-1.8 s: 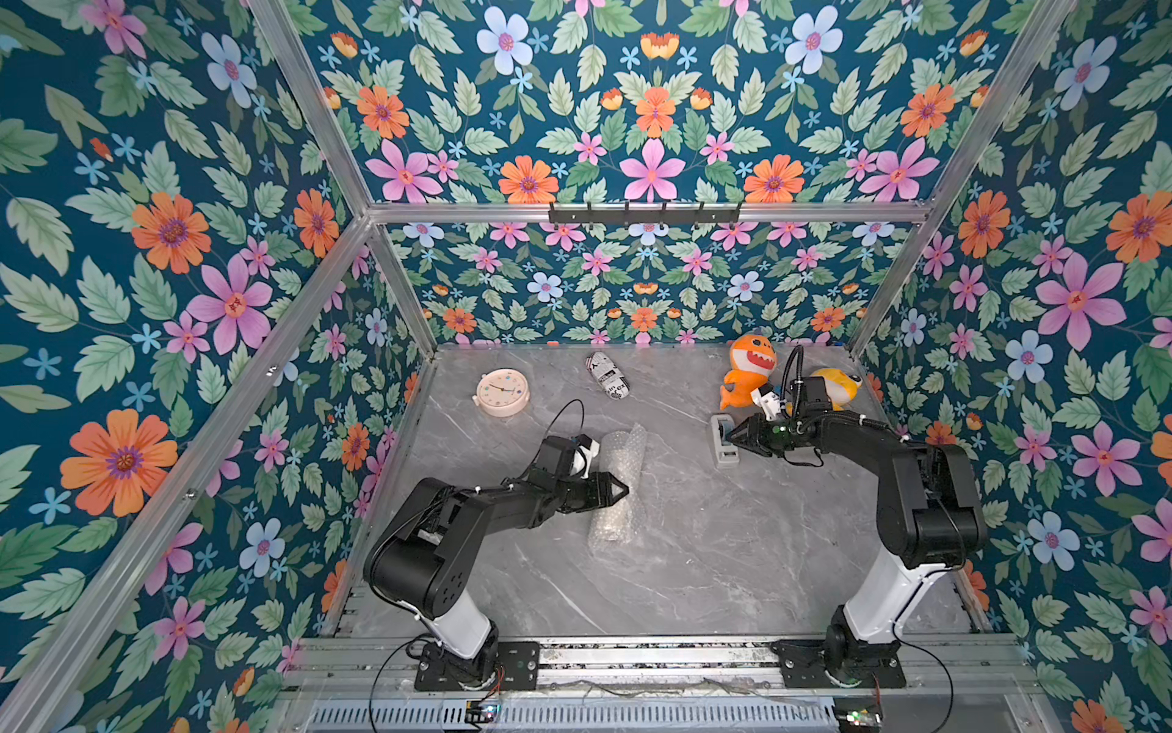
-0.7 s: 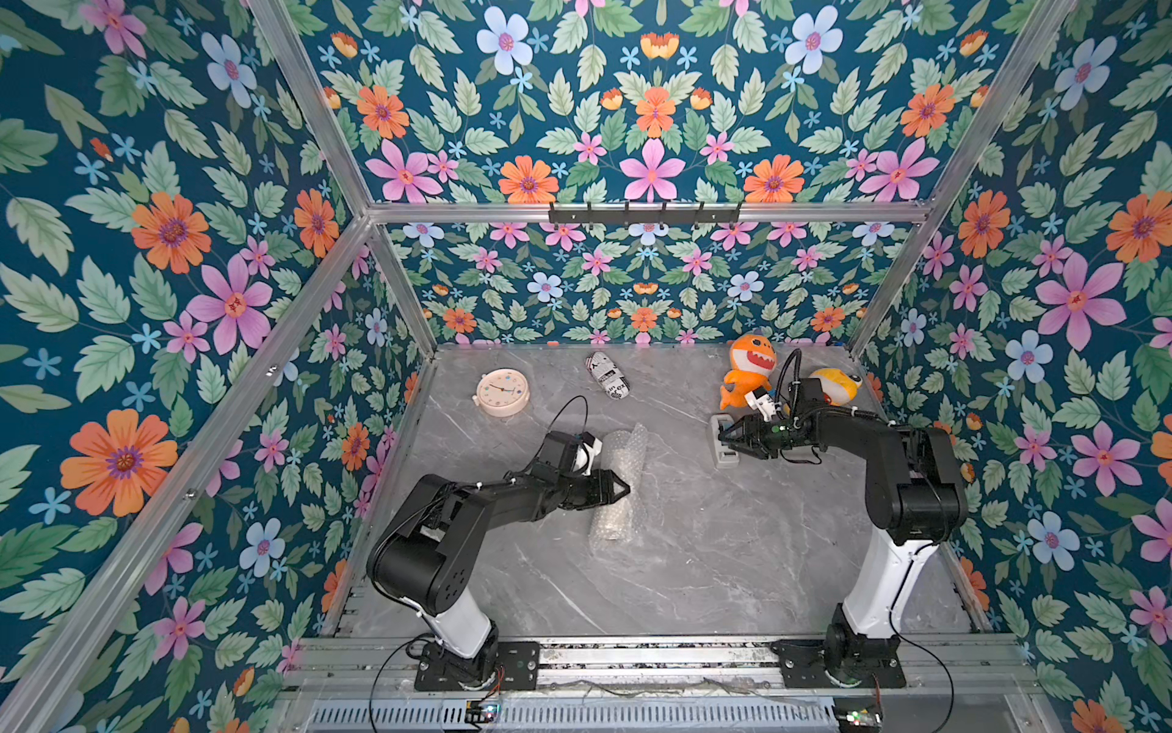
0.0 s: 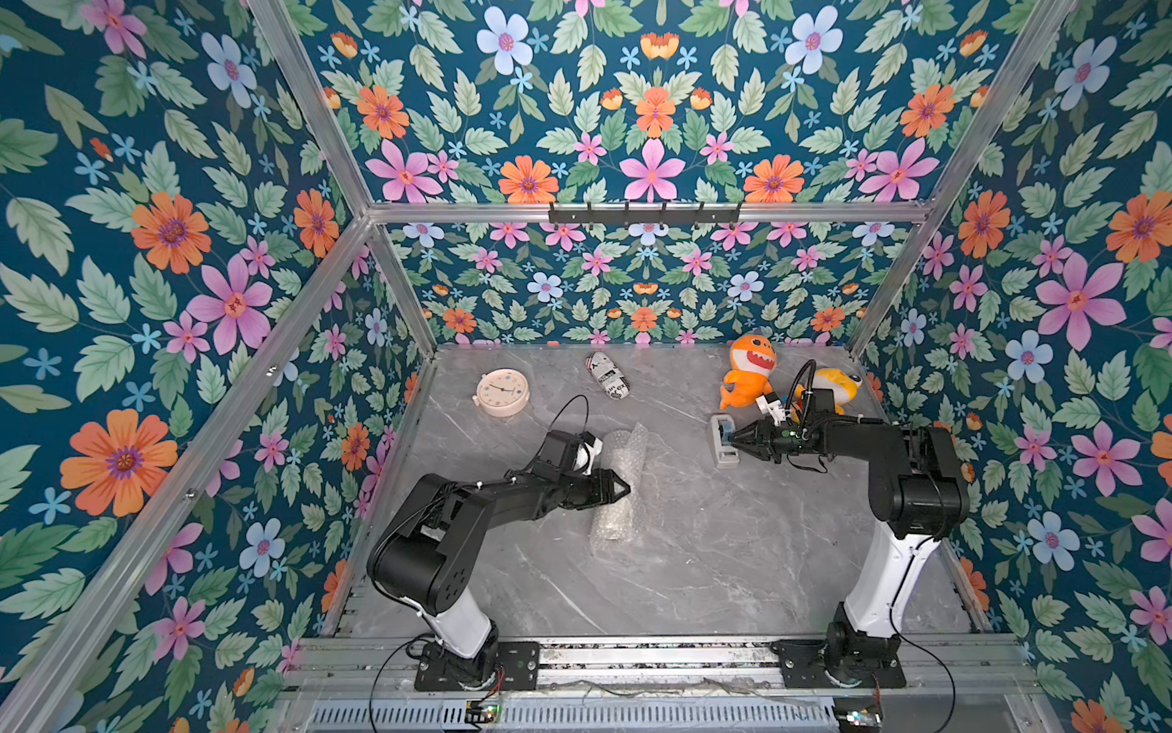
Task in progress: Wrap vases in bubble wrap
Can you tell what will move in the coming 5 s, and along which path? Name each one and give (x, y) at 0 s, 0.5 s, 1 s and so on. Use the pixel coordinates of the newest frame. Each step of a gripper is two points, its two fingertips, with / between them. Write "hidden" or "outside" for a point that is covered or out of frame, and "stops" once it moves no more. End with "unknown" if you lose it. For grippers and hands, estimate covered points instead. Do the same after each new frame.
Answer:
robot's right gripper: (729, 438)/(732, 442) (725, 438)/(730, 445) (723, 439)/(726, 445) (725, 444)/(725, 444) (724, 439)/(724, 439) (727, 440)/(727, 440) (730, 453)/(730, 453) (730, 475)/(730, 475) (734, 478)/(734, 478) (740, 475)/(740, 475) (749, 471)/(749, 471)

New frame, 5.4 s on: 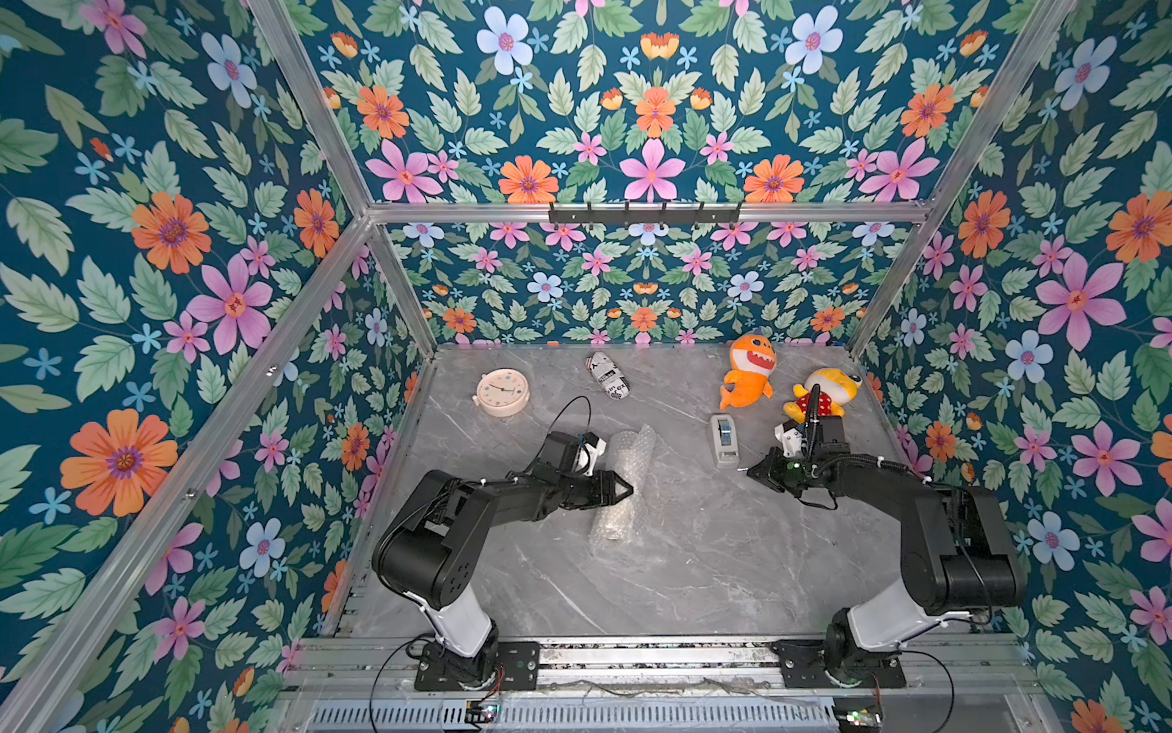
robot's right gripper: (748, 473)/(748, 473) (754, 472)/(755, 472) (734, 461)/(749, 471) (720, 460)/(736, 470) (718, 458)/(734, 470) (711, 458)/(723, 471) (715, 460)/(725, 470) (719, 463)/(723, 466) (728, 459)/(728, 459) (736, 469)/(736, 469) (741, 465)/(741, 465)

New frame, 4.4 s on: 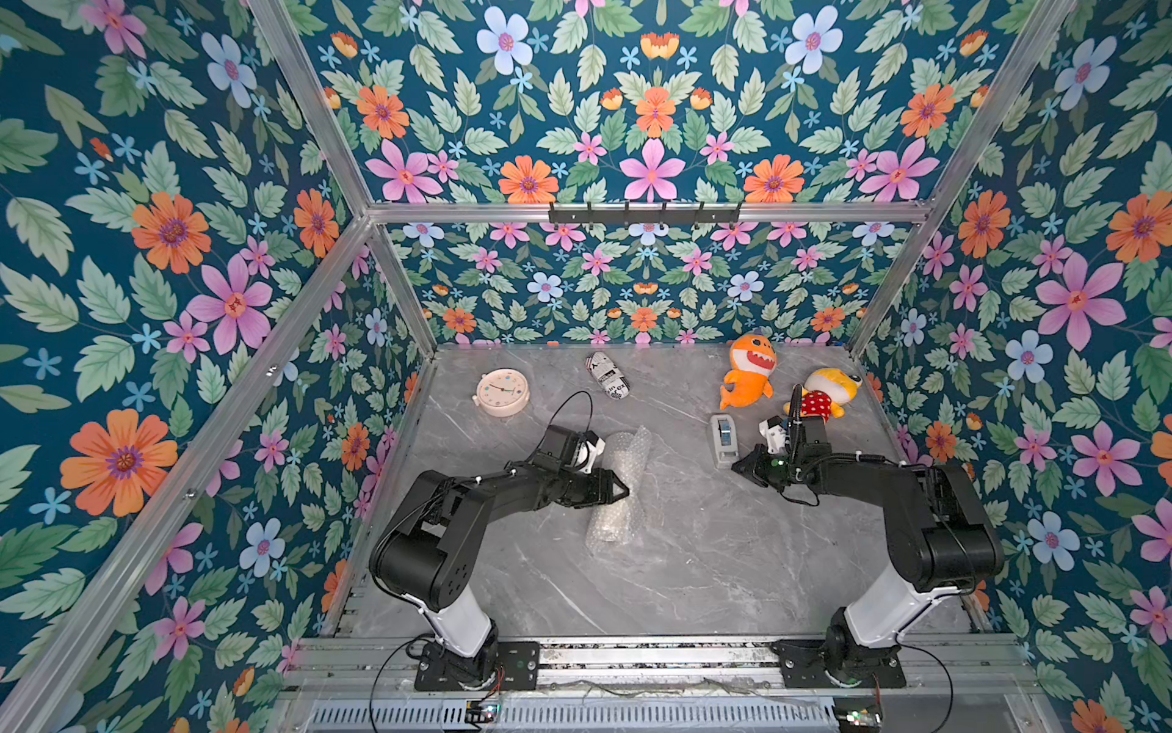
robot's right gripper: (734, 468)/(734, 468) (742, 467)/(742, 467) (738, 459)/(738, 460) (739, 449)/(739, 450) (740, 430)/(748, 436) (726, 437)/(734, 446) (728, 445)/(729, 447) (732, 460)/(732, 460) (737, 473)/(746, 480) (735, 458)/(747, 467) (694, 454)/(694, 454)

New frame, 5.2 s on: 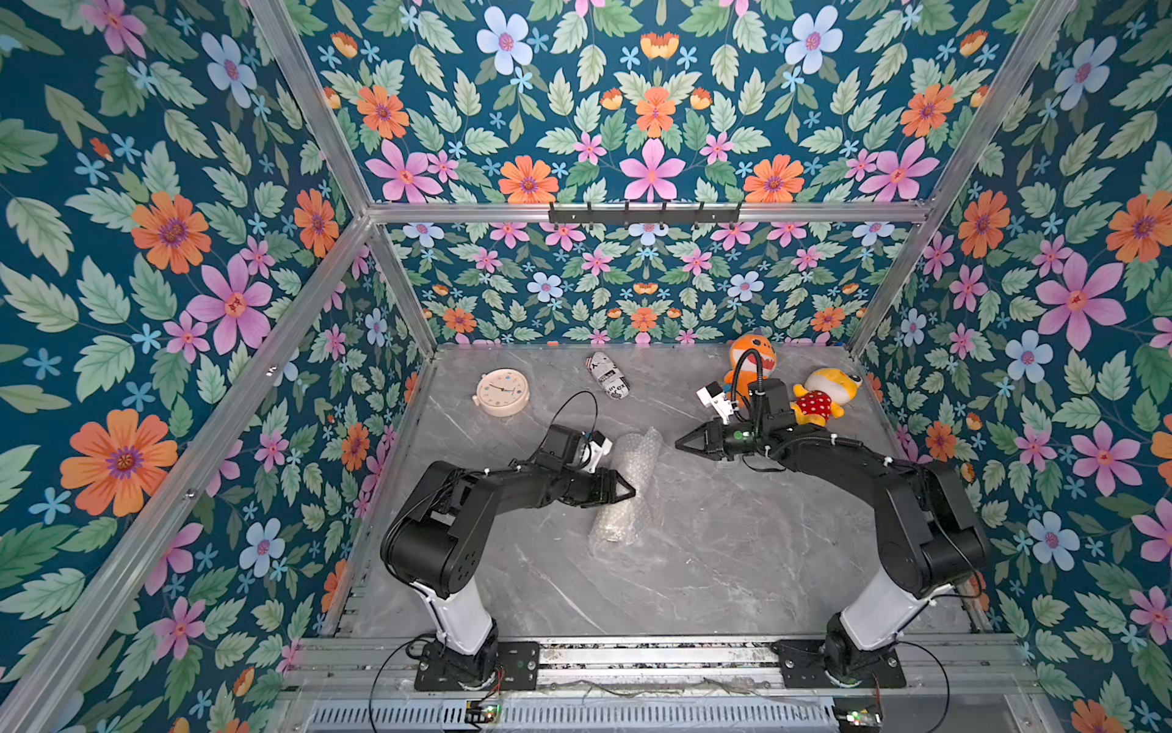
robot's right gripper: (676, 445)/(676, 445) (644, 451)/(644, 451) (637, 464)/(637, 464) (637, 469)/(638, 469) (631, 478)/(631, 478) (631, 478)/(637, 475) (636, 471)/(646, 466) (636, 461)/(643, 459) (635, 472)/(641, 471) (638, 485)/(645, 484) (642, 487)/(649, 486)

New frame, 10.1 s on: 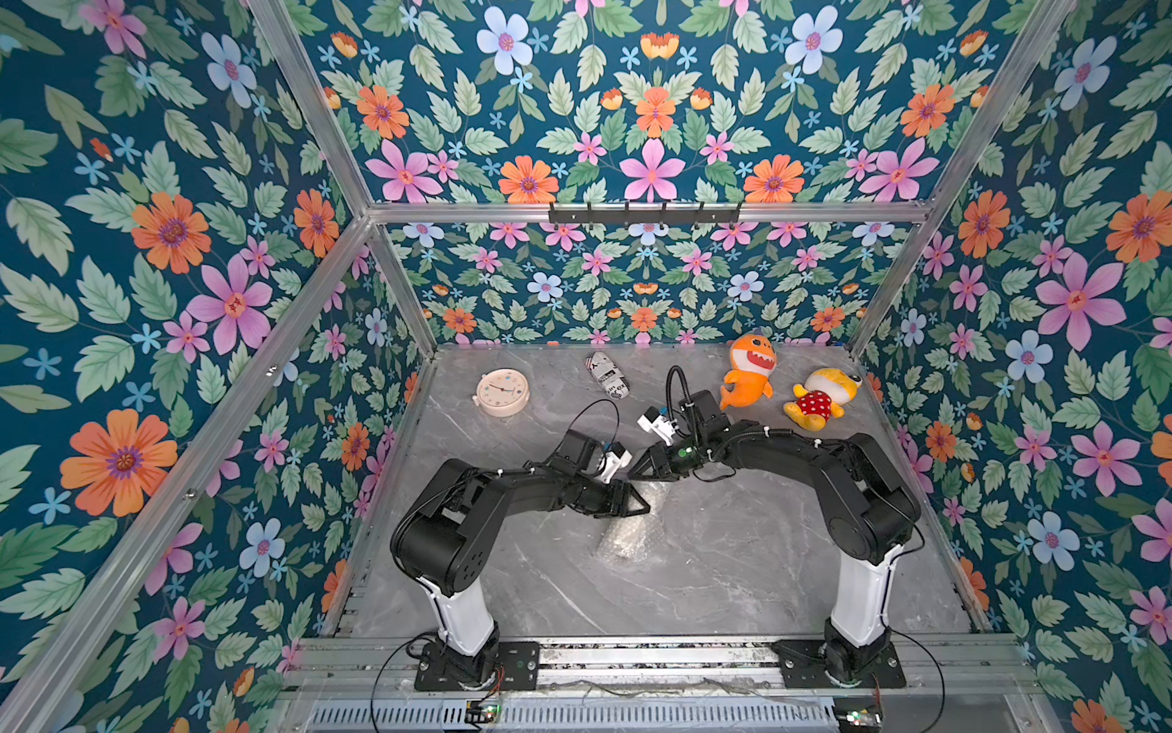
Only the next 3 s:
bubble-wrapped vase: (635, 508) (634, 509) (610, 467) (604, 449) (604, 437) stops
robot's left gripper: (632, 511)/(649, 510) (632, 512)/(649, 510) (602, 477)/(619, 470) (580, 439)/(610, 424) (537, 430)/(571, 418) (463, 461)/(510, 456) (455, 458)/(500, 449)
robot's right gripper: (629, 474)/(635, 475) (628, 485)/(633, 486) (658, 441)/(665, 441) (693, 438)/(703, 438) (733, 425)/(758, 427) (790, 478)/(836, 487) (786, 457)/(830, 465)

